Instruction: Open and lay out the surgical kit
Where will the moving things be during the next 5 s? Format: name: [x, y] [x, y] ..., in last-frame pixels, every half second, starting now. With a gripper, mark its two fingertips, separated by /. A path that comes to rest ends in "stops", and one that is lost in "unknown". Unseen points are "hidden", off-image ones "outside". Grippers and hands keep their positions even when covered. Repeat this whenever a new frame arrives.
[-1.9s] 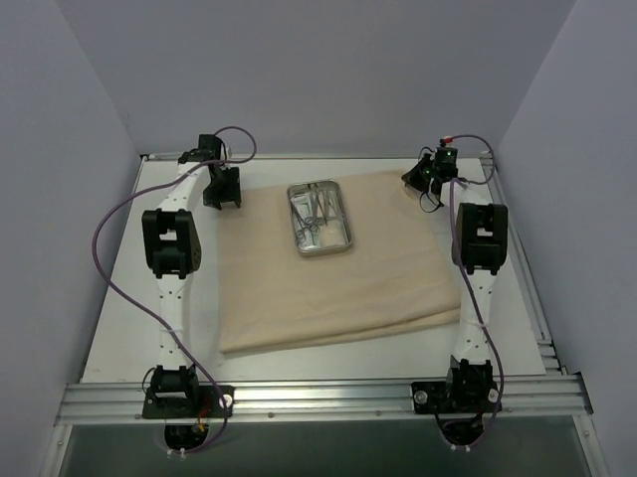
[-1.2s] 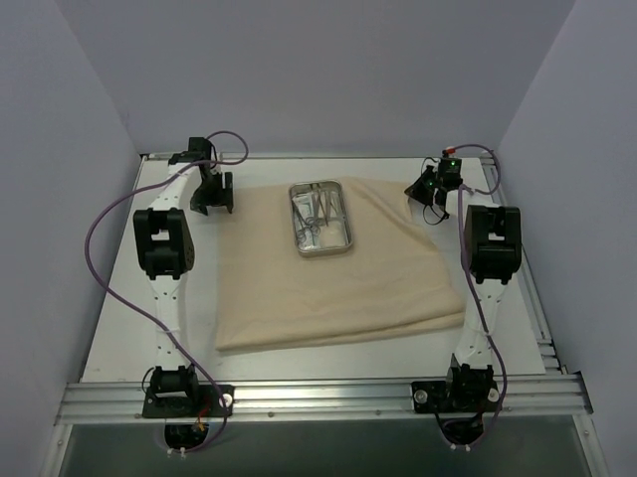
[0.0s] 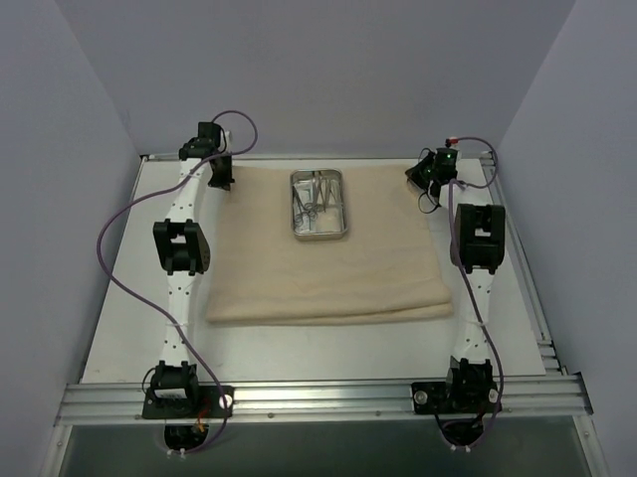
robot's left gripper: [229, 188]/[229, 188] [221, 186]/[240, 186] [222, 227]/[240, 244] [268, 281]/[272, 305] [271, 297]/[272, 314] [270, 286]/[270, 286] [271, 261]/[271, 261] [272, 251]/[272, 251] [268, 248]/[268, 248] stops
robot's right gripper: [406, 172]/[407, 173] [408, 169]/[431, 182] [391, 238]/[408, 244] [367, 290]/[372, 292] [363, 291]/[367, 292] [361, 287]/[365, 287] [344, 280]/[350, 280] [327, 289]/[342, 285] [320, 294]/[331, 290] [322, 321]/[327, 318] [326, 377]/[331, 373]

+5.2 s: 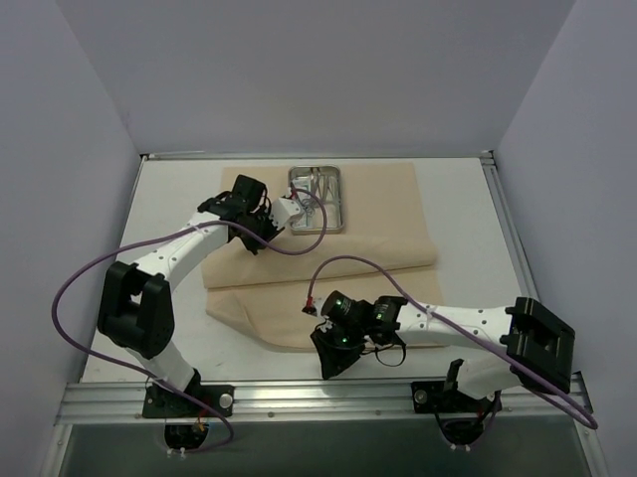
robot's left gripper: [265, 246]/[265, 246] [265, 248]/[265, 248] [265, 274]/[265, 274] [261, 306]/[261, 322] [224, 264]/[239, 278] [217, 298]/[229, 310] [221, 317]/[221, 317] [224, 319]/[224, 319] [222, 322]/[222, 322] [217, 322]/[217, 322] [215, 315]/[215, 327]
robot's right gripper: [324, 377]/[330, 373] [314, 317]/[316, 316] [336, 331]/[338, 330] [374, 248]/[389, 249] [407, 262]/[428, 267] [406, 284]/[428, 291] [412, 289]/[418, 291] [295, 270]/[299, 268] [268, 292]/[270, 291] [309, 323]/[311, 322] [364, 326]/[366, 326]

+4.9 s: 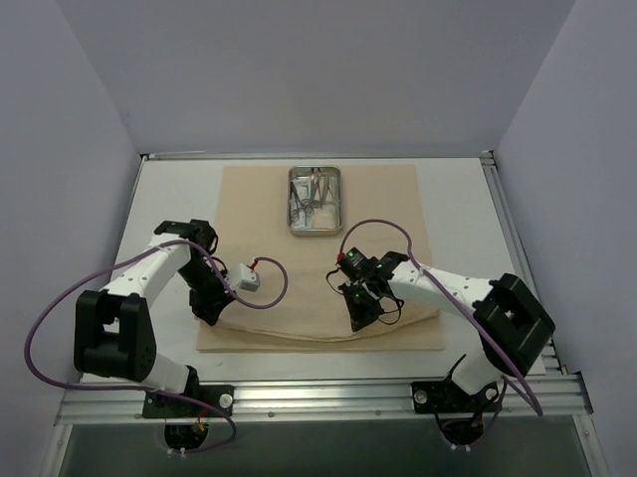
beige cloth wrap: [321, 261] [321, 261] [322, 261] [323, 261] [323, 261] [324, 263] [324, 265] [323, 270] [323, 274] stops
robot's left gripper: [214, 318]/[215, 325] [216, 298]/[216, 313] [213, 286]/[222, 307] [229, 326]/[230, 348] [272, 304]/[273, 333] [327, 332]/[323, 358] [328, 347]/[328, 347] [323, 357]/[316, 374] [319, 279]/[319, 296] [264, 272]/[273, 280] [258, 274]/[266, 282]
robot's right gripper: [353, 330]/[355, 329] [388, 319]/[391, 319] [415, 280]/[441, 288] [423, 313]/[426, 314] [434, 255]/[452, 264] [410, 208]/[425, 213] [413, 208]/[415, 209] [413, 205]/[416, 206] [388, 196]/[393, 198] [365, 260]/[367, 261] [402, 292]/[404, 293]

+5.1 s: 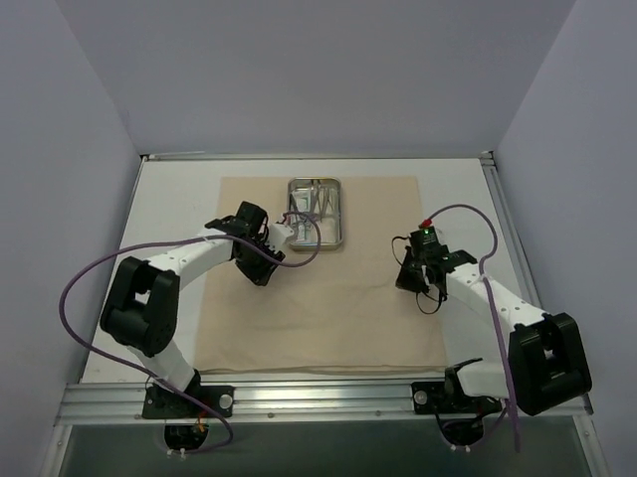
steel instrument tray: [315, 214] [315, 214] [315, 214] [315, 215] [315, 216] [315, 216] [315, 216] [315, 216] [315, 216] [332, 219] [361, 212]
long thin steel tweezers: [323, 204] [323, 204] [323, 205] [323, 205] [323, 206] [323, 206] [323, 206] [323, 206] [323, 206] [332, 208] [356, 203]
steel forceps: [330, 202] [330, 202] [330, 203] [330, 203] [330, 204] [330, 204] [330, 204] [330, 204] [330, 204] [339, 203] [361, 196]
robot's left gripper: [258, 274]/[267, 283] [263, 259]/[272, 266] [252, 266]/[262, 270] [246, 268]/[255, 274] [231, 279]/[241, 286] [219, 283]/[230, 290] [214, 266]/[227, 274] [200, 232]/[216, 236] [199, 238]/[215, 241] [194, 240]/[210, 242] [195, 236]/[210, 239]
robot's right gripper: [396, 284]/[398, 285] [321, 279]/[323, 279] [317, 323]/[319, 322] [343, 373]/[346, 372] [331, 317]/[334, 316] [384, 274]/[386, 275] [407, 240]/[412, 242] [343, 201]/[355, 202] [340, 215]/[344, 215] [355, 210]/[357, 208] [393, 196]/[395, 194]

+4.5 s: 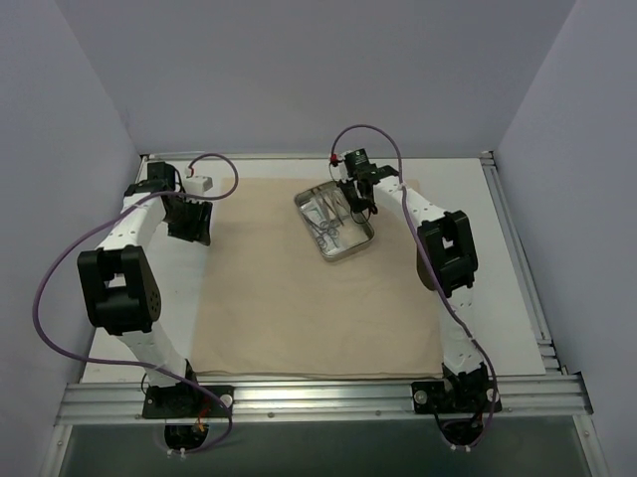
steel instrument tray: [333, 220] [363, 212] [375, 209] stops
long thin steel tweezers: [332, 209] [358, 202] [368, 200] [369, 199] [369, 199] [369, 199] [370, 199] [373, 197] [368, 200] [316, 241] [286, 258]
steel forceps: [339, 203] [363, 196] [372, 193] [372, 192] [372, 191] [372, 191] [372, 191] [372, 191] hidden [372, 191] [372, 191]
robot's left gripper: [194, 240]/[210, 243] [195, 234]/[210, 238] [220, 231]/[234, 237] [219, 230]/[233, 236] [219, 230]/[233, 236] [219, 231]/[233, 237] [219, 231]/[233, 237] [219, 232]/[233, 238] [218, 234]/[232, 239] [203, 235]/[218, 239] [199, 237]/[214, 240]
robot's right gripper: [358, 209]/[360, 208] [393, 195]/[395, 193] [389, 193]/[393, 189] [390, 175]/[398, 170] [368, 185]/[373, 181] [371, 205]/[376, 201] [374, 205]/[376, 203] [376, 203]/[378, 202] [372, 195]/[374, 193] [298, 246]/[300, 245] [290, 265]/[292, 263]

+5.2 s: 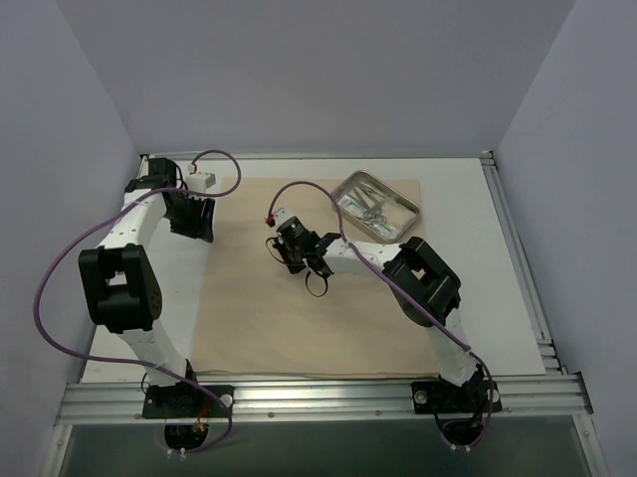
steel forceps: [372, 191] [372, 191] [372, 191] hidden [372, 191] [372, 191] [374, 191] [366, 195] [329, 206] [301, 208] [283, 200]
robot's left gripper: [198, 237]/[213, 240] [197, 236]/[212, 239] [197, 236]/[212, 239] [197, 236]/[212, 240] [196, 235]/[212, 238] [197, 236]/[212, 238] [197, 236]/[212, 238] [197, 236]/[212, 238] [201, 231]/[216, 233] [245, 190]/[261, 193] [262, 188]/[278, 190]
robot's right gripper: [289, 264]/[291, 263] [288, 264]/[294, 260] [293, 237]/[301, 233] [353, 177]/[357, 176] [365, 195]/[370, 193] [369, 197]/[374, 195] [369, 198]/[372, 196] [372, 183]/[375, 181] [361, 183]/[364, 181] [286, 197]/[290, 195] [272, 203]/[276, 201]

